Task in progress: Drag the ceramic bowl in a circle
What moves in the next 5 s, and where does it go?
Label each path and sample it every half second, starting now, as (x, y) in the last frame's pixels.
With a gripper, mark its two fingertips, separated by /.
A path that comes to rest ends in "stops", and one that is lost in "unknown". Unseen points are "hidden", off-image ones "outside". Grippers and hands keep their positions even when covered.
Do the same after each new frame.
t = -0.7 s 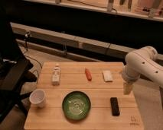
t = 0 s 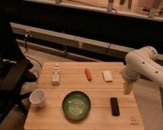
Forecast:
robot's right gripper: (126, 94)/(121, 76) (126, 94)/(121, 75) (126, 94)/(121, 75) (125, 94)/(120, 76) (124, 94)/(116, 76) (122, 94)/(112, 77) (119, 94)/(106, 78) (115, 93)/(97, 81) (113, 93)/(95, 83) (110, 93)/(91, 86) (108, 93)/(89, 89)

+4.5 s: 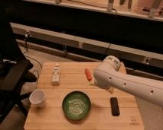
robot's right gripper: (110, 93)/(91, 86) (108, 93)/(89, 89) (106, 93)/(87, 91) (103, 93)/(85, 94) (101, 93)/(83, 97) (100, 95)/(83, 99) (100, 95)/(83, 100) (100, 95)/(83, 100) stops

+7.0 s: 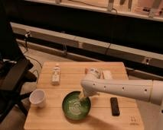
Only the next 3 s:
robot's right gripper: (97, 95)/(81, 100) (98, 98)/(81, 102) (94, 104)/(85, 105) (90, 105)/(89, 105) stops

